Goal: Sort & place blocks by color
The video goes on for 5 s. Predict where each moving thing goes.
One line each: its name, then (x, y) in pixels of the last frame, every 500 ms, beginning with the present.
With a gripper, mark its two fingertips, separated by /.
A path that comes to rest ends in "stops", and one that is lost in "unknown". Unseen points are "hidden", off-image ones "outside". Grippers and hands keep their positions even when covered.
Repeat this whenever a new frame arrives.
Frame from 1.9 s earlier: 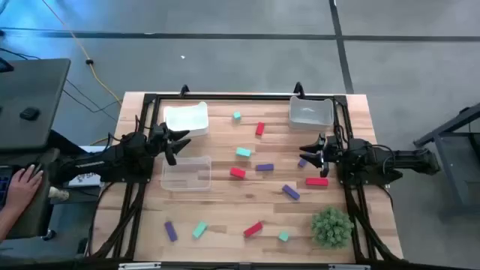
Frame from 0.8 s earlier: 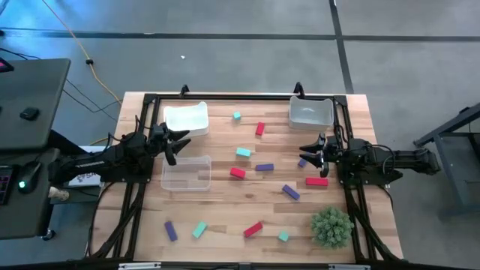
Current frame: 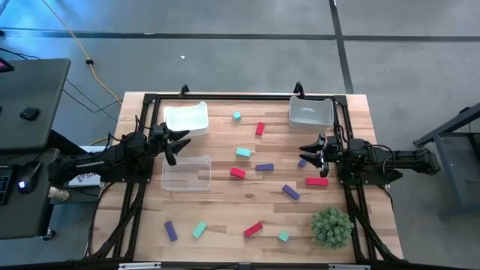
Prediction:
robot's left gripper: (190, 135)/(191, 140) (190, 135)/(191, 140) (190, 135)/(191, 140) (190, 135)/(191, 140) (190, 135)/(191, 140) (190, 135)/(191, 140) (191, 136)/(192, 142) (190, 134)/(190, 140) (200, 129)/(201, 137) (222, 131)/(222, 139) (239, 155)/(237, 162)

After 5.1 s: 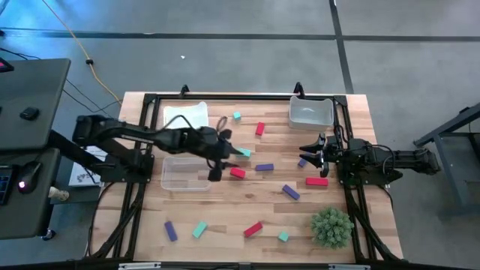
red block: (238, 173) (238, 173) (238, 173) (238, 174) (238, 173) (231, 151) (222, 124) (210, 103) (200, 102) (198, 111) hidden
robot's left gripper: (242, 159)/(240, 167) (245, 170)/(243, 177) (240, 171)/(238, 177) (237, 172)/(235, 178) (238, 174)/(237, 175) (238, 172)/(238, 173) (234, 136)/(234, 136) (210, 99)/(210, 99) (195, 107)/(195, 107) (197, 119)/(197, 119) (202, 126)/(202, 126)

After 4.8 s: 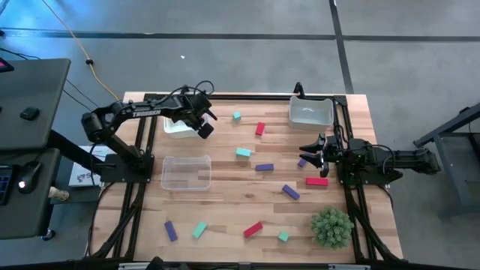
robot's left gripper: (199, 124)/(200, 125) (203, 129)/(203, 129) (201, 125)/(202, 126) (200, 124)/(203, 127) (202, 116)/(205, 119) (221, 108)/(224, 110) (233, 122)/(236, 124) (239, 129)/(242, 131) (225, 120)/(227, 123) (214, 116)/(217, 120) (212, 117)/(215, 121)
robot's right gripper: (299, 155)/(299, 149) (299, 155)/(299, 149) (299, 155)/(299, 149) (299, 155)/(299, 149) (299, 155)/(299, 149) (299, 155)/(299, 149) (302, 145)/(302, 139) (317, 131)/(317, 124) (308, 142)/(309, 134) (302, 155)/(304, 148) (300, 168)/(301, 160)

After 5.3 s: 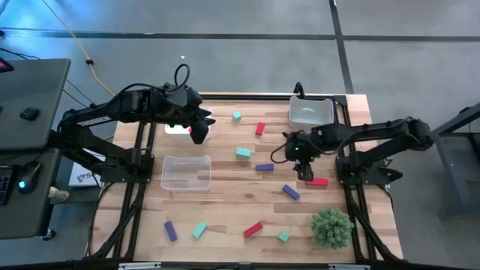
robot's left gripper: (212, 117)/(215, 121) (213, 117)/(215, 121) (213, 116)/(215, 121) (213, 116)/(215, 121) (213, 116)/(215, 121) (213, 116)/(215, 121) (213, 116)/(215, 121) (213, 115)/(215, 120) (209, 103)/(212, 108) (207, 98)/(210, 102) (207, 97)/(210, 101)
robot's right gripper: (293, 169)/(292, 160) (304, 164)/(300, 156) (305, 165)/(301, 156) (306, 166)/(302, 158) (305, 164)/(302, 156) (305, 162)/(304, 159) (298, 160)/(297, 156) (288, 139)/(290, 135) (296, 111)/(298, 108) (306, 104)/(308, 101) (308, 109)/(310, 107)

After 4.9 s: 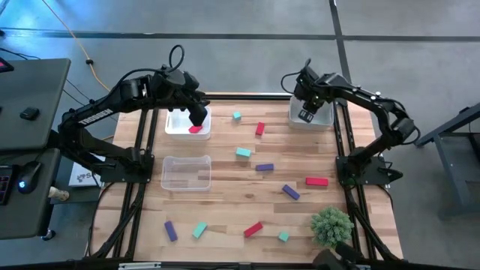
robot's left gripper: (207, 97)/(210, 101) (207, 97)/(210, 101) (207, 97)/(210, 101) (207, 97)/(210, 101) (207, 97)/(210, 101) (204, 95)/(211, 101) (201, 123)/(209, 128) (197, 152)/(205, 157) (192, 170)/(200, 174) (190, 188)/(198, 192) (196, 205)/(204, 209)
robot's right gripper: (309, 109)/(310, 106) (310, 116)/(312, 113) (309, 117)/(312, 113) (309, 117)/(312, 113) (308, 118)/(312, 111) (304, 103)/(309, 95) (302, 85)/(309, 78) (302, 91)/(309, 85) (299, 99)/(306, 93) (289, 113)/(295, 106) (285, 120)/(290, 112)

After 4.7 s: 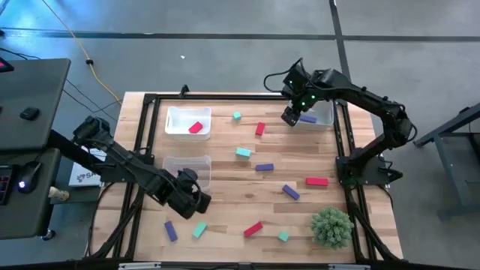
robot's left gripper: (193, 195)/(202, 199) (198, 212)/(206, 216) (196, 226)/(204, 230) (195, 228)/(203, 233) (191, 224)/(199, 229) (194, 222)/(197, 224) (202, 219)/(202, 219) (206, 215)/(206, 215) (207, 183)/(207, 183) (194, 166)/(194, 166) (188, 169)/(188, 169)
robot's right gripper: (286, 116)/(292, 109) (284, 120)/(289, 113) (283, 120)/(289, 113) (283, 120)/(288, 113) (282, 120)/(288, 113) (282, 119)/(288, 112) (279, 118)/(285, 111) (279, 118)/(285, 111) (279, 118)/(285, 111) (280, 116)/(286, 109) (285, 104)/(291, 97)

